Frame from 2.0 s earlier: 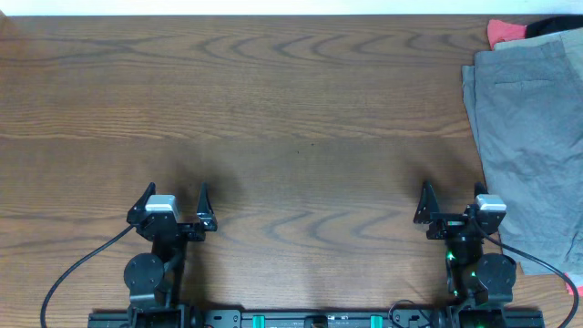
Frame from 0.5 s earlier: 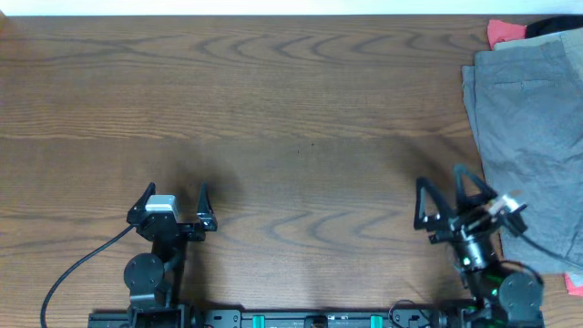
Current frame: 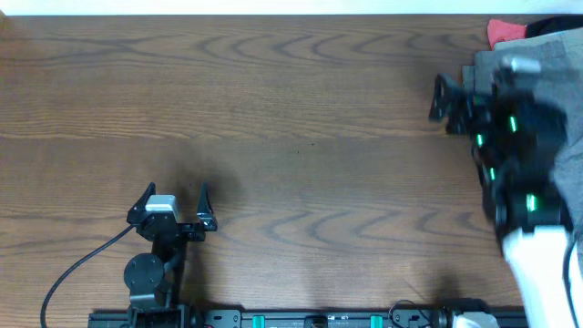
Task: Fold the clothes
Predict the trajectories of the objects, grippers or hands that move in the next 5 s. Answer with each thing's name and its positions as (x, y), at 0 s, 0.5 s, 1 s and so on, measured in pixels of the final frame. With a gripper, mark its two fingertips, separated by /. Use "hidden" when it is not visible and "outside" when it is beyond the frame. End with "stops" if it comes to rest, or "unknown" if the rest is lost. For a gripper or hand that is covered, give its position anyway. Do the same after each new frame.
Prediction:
grey shorts: (534, 155) (534, 155) (534, 155) (534, 155) (530, 155) (522, 155) (514, 155) (427, 152) (356, 158) (327, 160) (327, 160)
robot's right gripper: (438, 73)/(491, 79) (451, 60)/(502, 56) (461, 91)/(504, 83) (459, 99)/(498, 91) (479, 101)/(490, 99) (495, 93)/(495, 93) (479, 50)/(479, 50) (298, 91)/(298, 91) (254, 149)/(257, 148) (279, 168)/(320, 151) (394, 153)/(442, 160)

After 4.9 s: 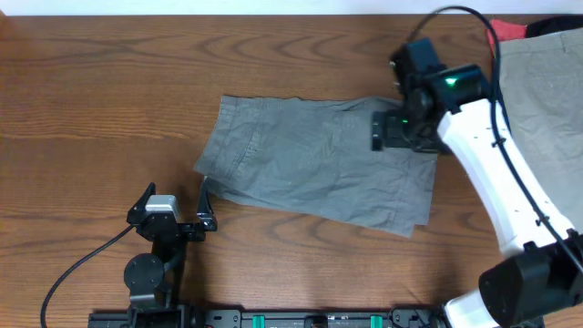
grey shorts: (327, 160) (327, 160) (327, 160) (327, 159) (335, 153) (336, 150) (338, 147) (340, 145) (343, 144) (337, 146) (310, 154)
robot's left gripper: (158, 179)/(205, 181) (158, 179)/(205, 181) (158, 179)/(205, 181) (158, 179)/(205, 181) (158, 179)/(205, 181) (176, 177)/(220, 186) (185, 150)/(225, 153) (201, 145)/(236, 138) (230, 150)/(263, 147) (249, 149)/(250, 149) (211, 165)/(212, 165)
robot's right gripper: (383, 144)/(432, 148) (405, 169)/(446, 184) (393, 189)/(430, 204) (409, 193)/(411, 194) (426, 165)/(426, 165) (414, 142)/(454, 158) (429, 114)/(470, 131) (456, 112)/(498, 132) stops

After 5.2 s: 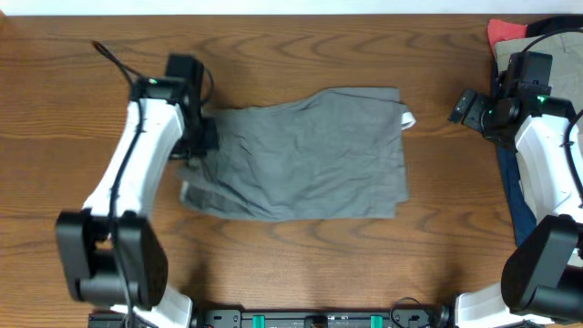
grey shorts: (300, 157) (299, 154) (310, 154) (324, 155) (327, 155) (332, 155) stops
robot's left gripper: (200, 142)/(201, 142) (218, 124)/(219, 124) (303, 118)/(304, 118) (329, 133)/(337, 135) (311, 127)/(355, 136) (303, 142)/(345, 149) (337, 163)/(364, 169) (365, 179)/(379, 184) (372, 196)/(396, 209) (332, 150)/(352, 154) (371, 191)/(376, 192)

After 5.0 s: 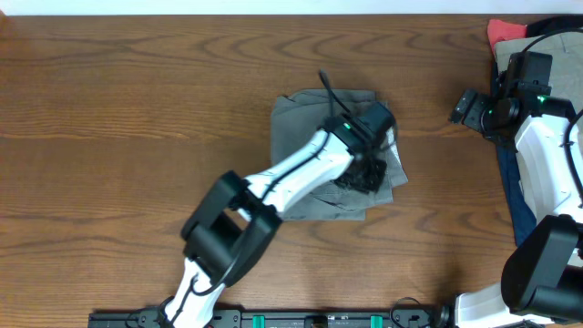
grey shorts: (332, 155) (332, 155) (332, 155) (332, 155) (332, 155) (281, 132) (210, 101) (142, 83) (138, 70) (143, 59) (143, 59)
robot's left gripper: (371, 188)/(375, 190) (366, 196)/(376, 200) (278, 140)/(321, 143) (247, 149)/(285, 148) (273, 164)/(302, 166) (277, 152)/(278, 152) (183, 101)/(184, 100) (114, 112)/(114, 112) (146, 94)/(146, 93) (154, 96)/(159, 74) (146, 121)/(159, 87)

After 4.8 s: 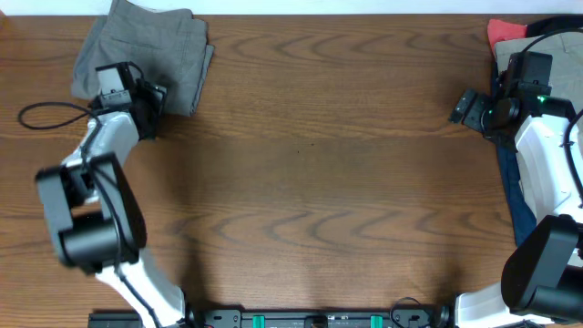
robot's left gripper: (155, 115)/(163, 86) (134, 171)/(162, 135) (151, 218)/(193, 191) (157, 187)/(202, 172) (164, 170)/(210, 175) (174, 177)/(217, 182) stops
robot's right gripper: (457, 112)/(498, 132) (457, 112)/(498, 132) (457, 112)/(498, 132) (457, 112)/(498, 132) (457, 111)/(498, 132) (457, 111)/(498, 132) (457, 111)/(498, 132) (457, 111)/(498, 132) (468, 96)/(512, 118) (501, 106)/(562, 124) (454, 160)/(509, 163)

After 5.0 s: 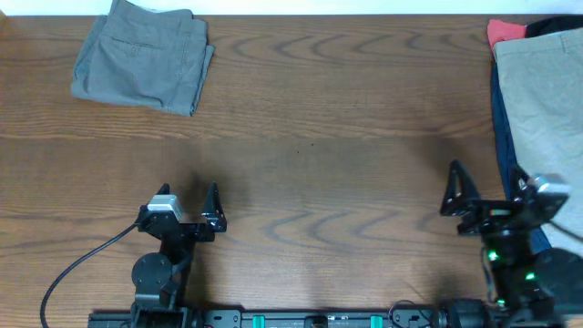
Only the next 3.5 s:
robot's right gripper: (454, 160)/(509, 163) (426, 176)/(474, 172) (417, 183)/(466, 177) stops

